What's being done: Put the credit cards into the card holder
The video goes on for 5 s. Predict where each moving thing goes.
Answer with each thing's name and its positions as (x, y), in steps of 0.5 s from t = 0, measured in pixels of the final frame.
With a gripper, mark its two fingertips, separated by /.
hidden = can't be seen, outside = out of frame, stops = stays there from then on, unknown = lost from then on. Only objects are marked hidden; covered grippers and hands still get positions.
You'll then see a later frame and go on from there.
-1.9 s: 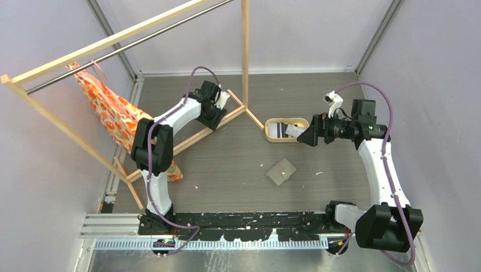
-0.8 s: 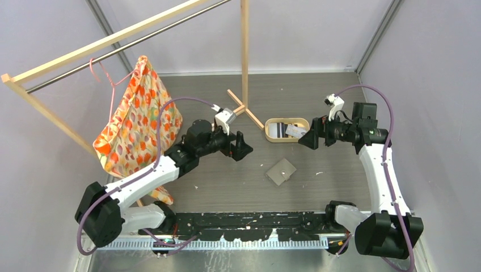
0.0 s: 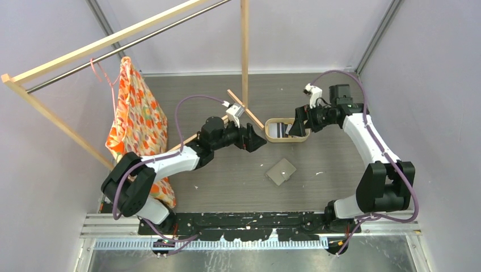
robot's left gripper: (253, 134)/(266, 141) (261, 144)/(270, 148) (262, 160)/(268, 161) (263, 168)/(268, 169) (262, 170)/(267, 170) (262, 170)/(266, 171) (265, 170)/(274, 172) (267, 167)/(276, 171) (272, 164)/(282, 169) (270, 165)/(270, 165) (261, 170)/(261, 170)
robot's right gripper: (290, 133)/(303, 127) (285, 157)/(293, 150) (282, 170)/(287, 163) (281, 175)/(286, 168) (283, 174)/(286, 169) (283, 173)/(284, 171) (285, 164)/(286, 162) (286, 160)/(287, 159) (286, 160)/(287, 158) (288, 157)/(289, 156) (298, 156)/(300, 155)

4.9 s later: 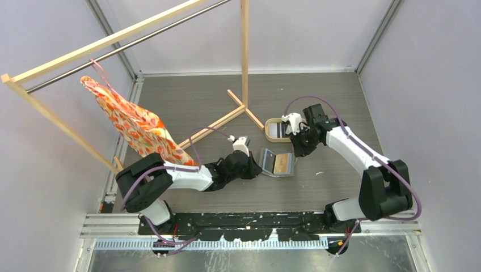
grey card holder: (277, 163) (281, 166) (285, 168) (285, 169) (286, 170) (288, 172) (287, 172) (286, 172) stops
robot's left gripper: (261, 170)/(261, 170) (266, 170)/(266, 170) (278, 174)/(278, 174) (260, 175)/(263, 175) (256, 166)/(266, 169) (290, 184)/(297, 194) (290, 178)/(298, 186) (277, 169)/(289, 176) (277, 171)/(290, 178) (276, 172)/(286, 176) (276, 173)/(280, 174)
robot's right gripper: (297, 155)/(298, 154) (296, 155)/(309, 147) (287, 155)/(291, 153) (290, 159)/(292, 157) (290, 160)/(293, 159) (286, 159)/(288, 158) (291, 153)/(293, 153) stops

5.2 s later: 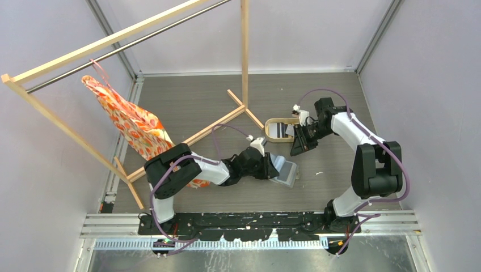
robot's left gripper: (275, 174)/(278, 174) (275, 174)/(278, 174) (274, 174)/(276, 173) (273, 173)/(275, 173) (273, 173)/(278, 172) (274, 174)/(276, 173) (272, 174)/(273, 173) (273, 174)/(275, 173) (269, 173)/(277, 172) (258, 173)/(265, 174) (264, 170)/(266, 170)
robot's right gripper: (291, 155)/(292, 154) (286, 163)/(286, 163) (288, 160)/(288, 160) (286, 164)/(286, 164) (280, 164)/(280, 164) (275, 164)/(275, 164) (279, 157)/(280, 157) (279, 161)/(280, 161) (271, 164)/(272, 164) (269, 165)/(269, 165) (273, 163)/(273, 163)

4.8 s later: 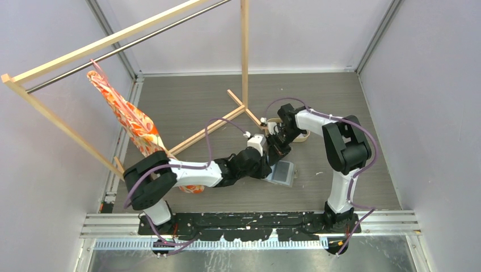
robot's left gripper: (268, 169)/(271, 170) (260, 171)/(261, 171) (264, 175)/(265, 175) (266, 163)/(270, 165) (263, 128)/(274, 135) (261, 132)/(272, 138) (261, 132)/(272, 138) (261, 132)/(272, 138) (261, 132)/(272, 137) (261, 132)/(272, 137) (260, 137)/(269, 139)
robot's right gripper: (270, 164)/(271, 164) (278, 165)/(279, 164) (283, 163)/(285, 162) (288, 137)/(293, 133) (279, 122)/(285, 124) (278, 122)/(283, 124) (276, 123)/(281, 126) (274, 122)/(279, 125) (272, 122)/(275, 123) (270, 123)/(272, 124) (268, 124)/(270, 125)

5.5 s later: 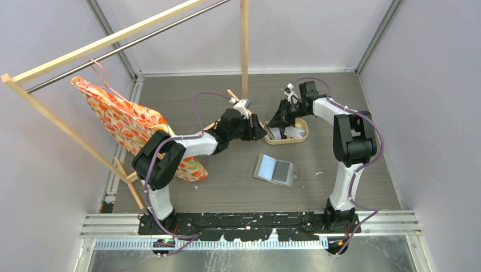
robot's left gripper: (258, 133)/(267, 133) (259, 133)/(268, 133) (259, 132)/(267, 130) (260, 128)/(268, 126) stops

